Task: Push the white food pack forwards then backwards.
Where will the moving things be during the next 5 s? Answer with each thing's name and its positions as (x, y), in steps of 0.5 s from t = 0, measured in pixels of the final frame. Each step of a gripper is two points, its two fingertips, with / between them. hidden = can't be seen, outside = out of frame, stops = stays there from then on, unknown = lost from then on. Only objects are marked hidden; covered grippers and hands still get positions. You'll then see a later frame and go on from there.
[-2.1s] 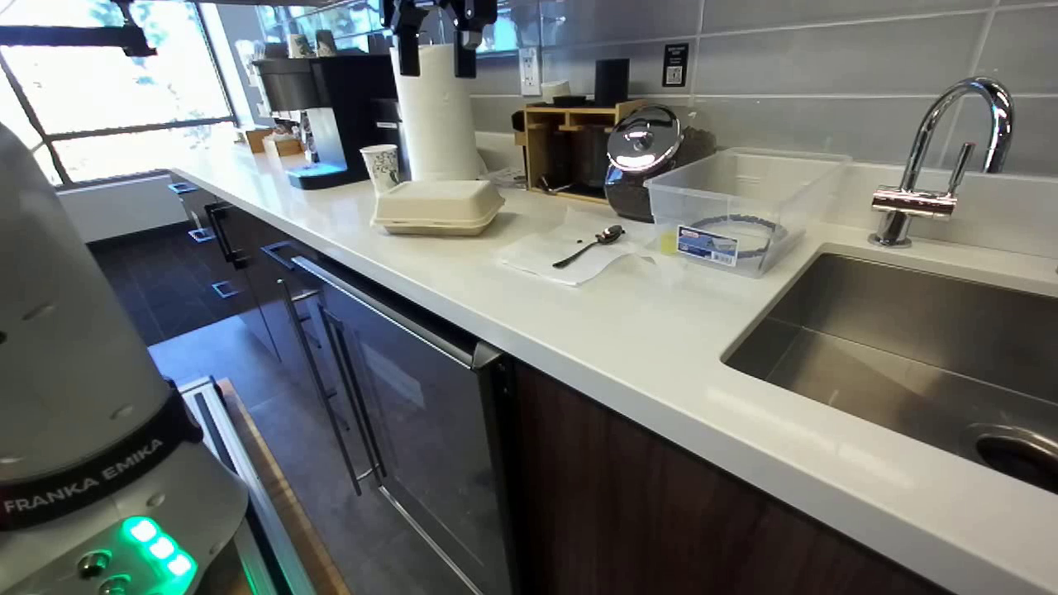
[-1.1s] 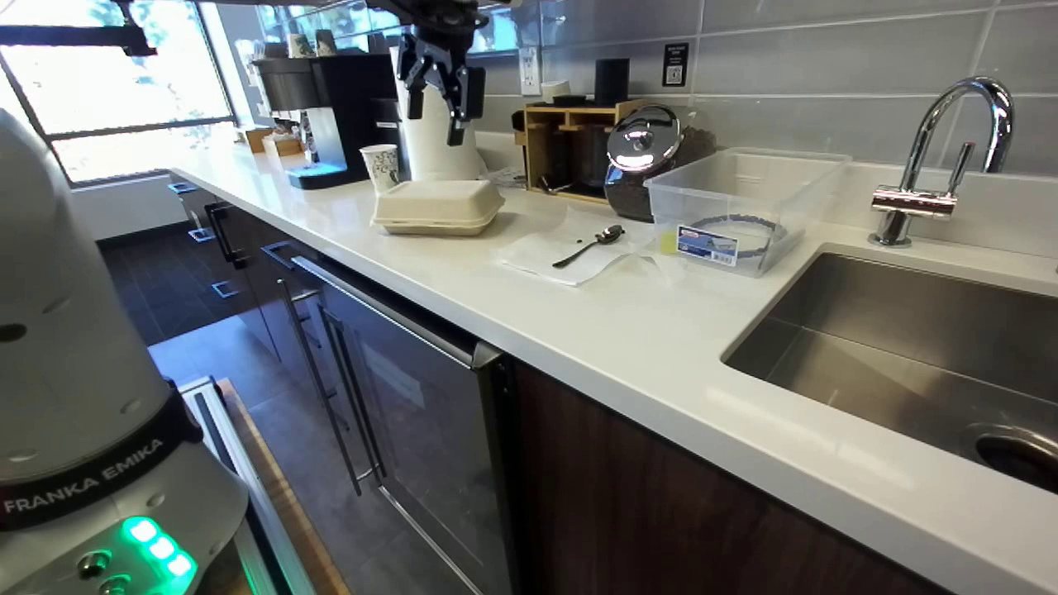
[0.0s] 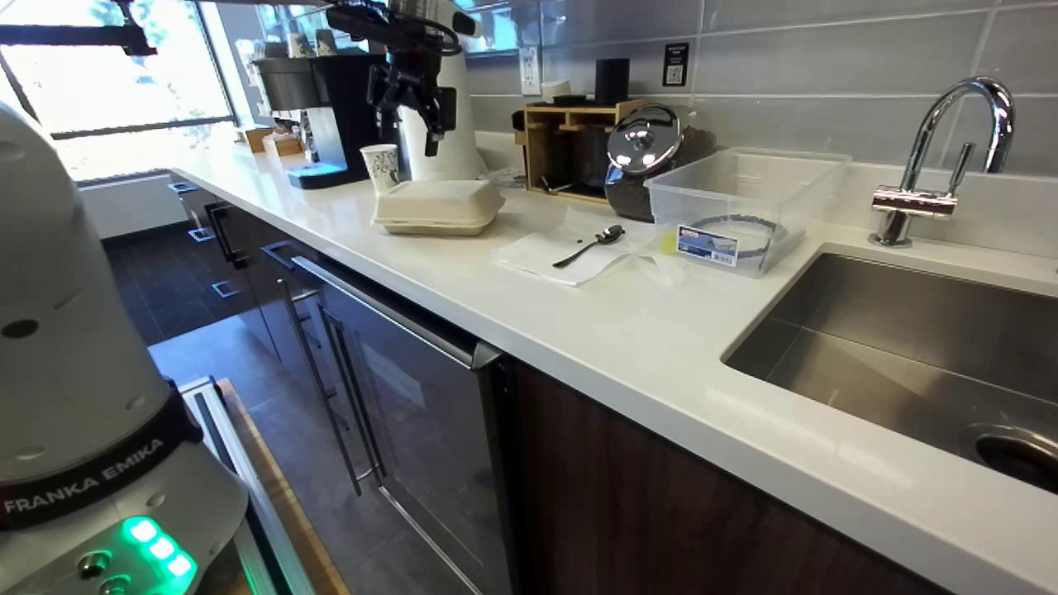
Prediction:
white clamshell food pack: (438, 207) (438, 207) (438, 207) (438, 207) (438, 208) (435, 210) (427, 216) (419, 220) stops
gripper: (430, 157)/(389, 141) (432, 151)/(388, 142) (446, 153)/(404, 150) (468, 158)/(430, 156) (480, 180)/(442, 177) (484, 189)/(448, 184) (478, 195)/(446, 188) (467, 201)/(442, 191) (456, 169)/(435, 158) (386, 144)/(378, 131) (342, 168)/(338, 155)

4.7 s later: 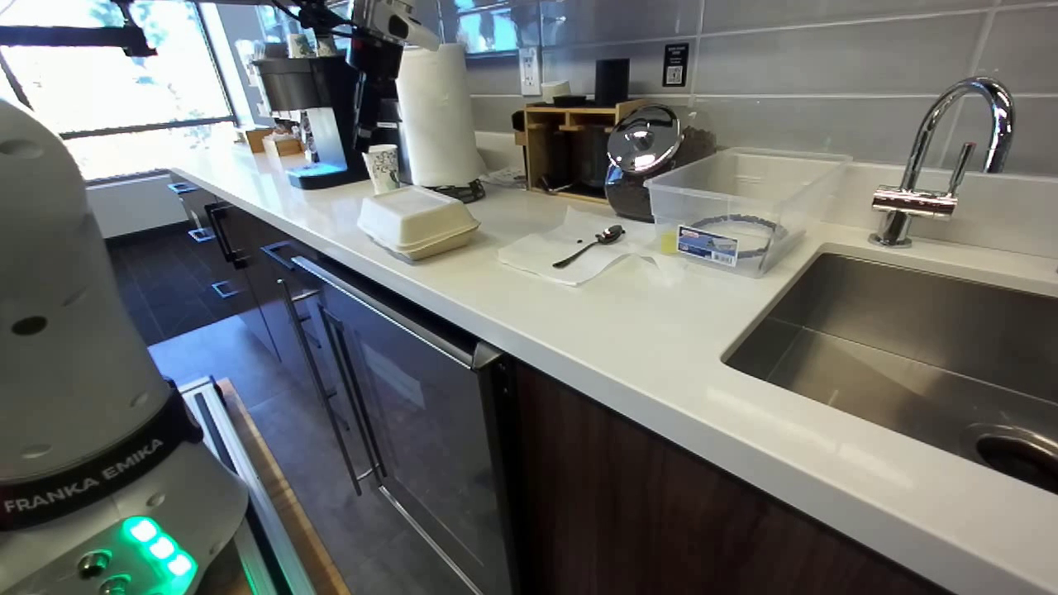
white clamshell food pack: (418, 221) (418, 221) (418, 221) (418, 221) (419, 221) (438, 218) (465, 213) (487, 208) (506, 202) (522, 197) (534, 192)
gripper: (362, 152)/(360, 141) (336, 182)/(324, 168) (350, 206)/(331, 189) (372, 217)/(353, 200) (385, 224)/(366, 208) (408, 218)/(389, 204) (440, 210)/(419, 201) (472, 198)/(446, 193) (494, 197)/(465, 191) (512, 193)/(484, 187) (526, 188)/(497, 183)

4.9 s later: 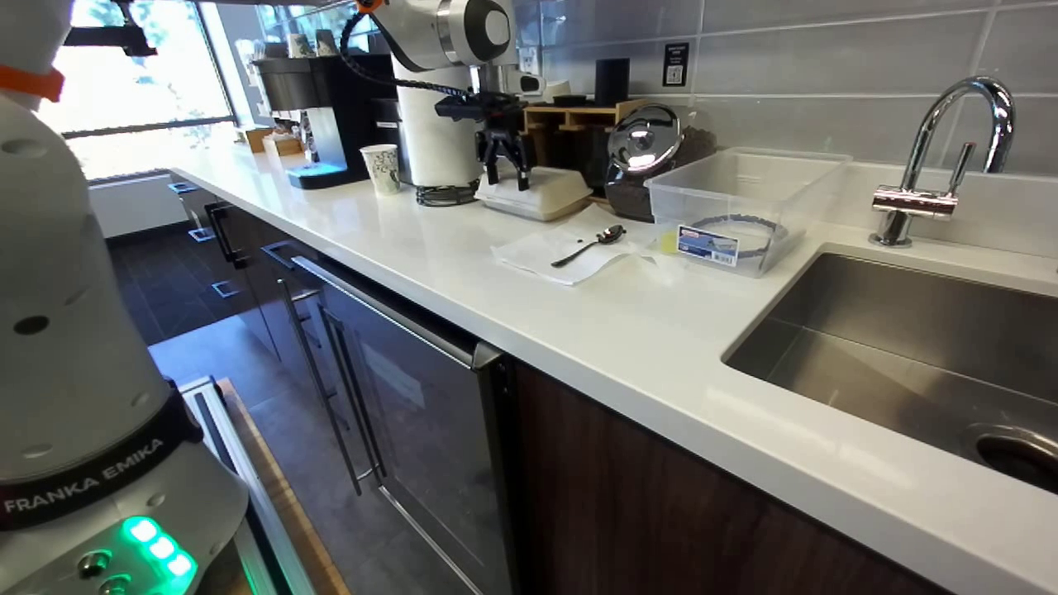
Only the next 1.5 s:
gripper: (524, 189)/(495, 184) (529, 187)/(500, 181) (488, 180)/(457, 171) (443, 168)/(413, 157)

